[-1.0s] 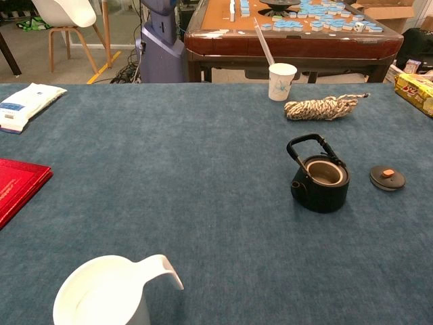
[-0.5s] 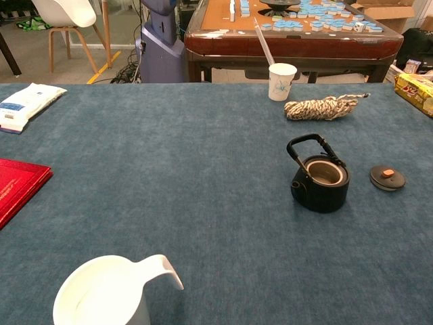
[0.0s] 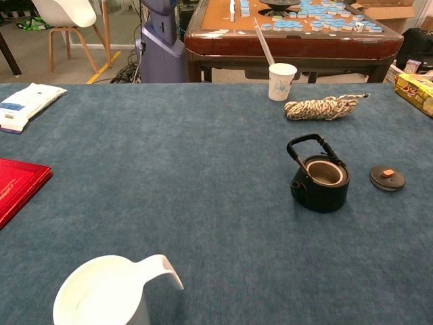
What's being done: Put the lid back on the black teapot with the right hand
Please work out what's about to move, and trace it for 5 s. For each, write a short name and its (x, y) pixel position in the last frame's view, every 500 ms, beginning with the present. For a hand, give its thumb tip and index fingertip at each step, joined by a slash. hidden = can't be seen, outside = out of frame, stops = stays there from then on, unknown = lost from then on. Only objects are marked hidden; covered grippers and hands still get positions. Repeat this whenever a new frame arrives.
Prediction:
right robot hand: outside outside (429, 167)/(397, 135) (417, 177)/(388, 146) (403, 187)/(376, 156) (400, 190)/(374, 160) (398, 192)/(374, 163) (396, 193)/(374, 166) (395, 193)/(374, 168) (394, 192)/(374, 167) (396, 185)/(375, 159)

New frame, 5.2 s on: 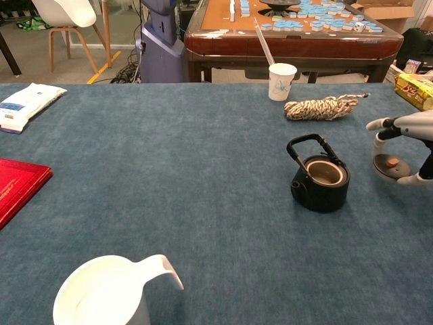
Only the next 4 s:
black teapot lid with orange knob: (392, 167) (375, 151) (359, 153) (343, 157) (331, 161) (329, 164) (328, 167) (326, 171) (326, 171)
right robot hand: (398, 181)/(376, 155) (383, 165)/(360, 139) (365, 167)/(342, 141) (349, 172)/(327, 146) (338, 176)/(316, 150) (337, 178)/(315, 152) (337, 175)/(312, 147) (342, 163)/(316, 135) (353, 150)/(331, 125)

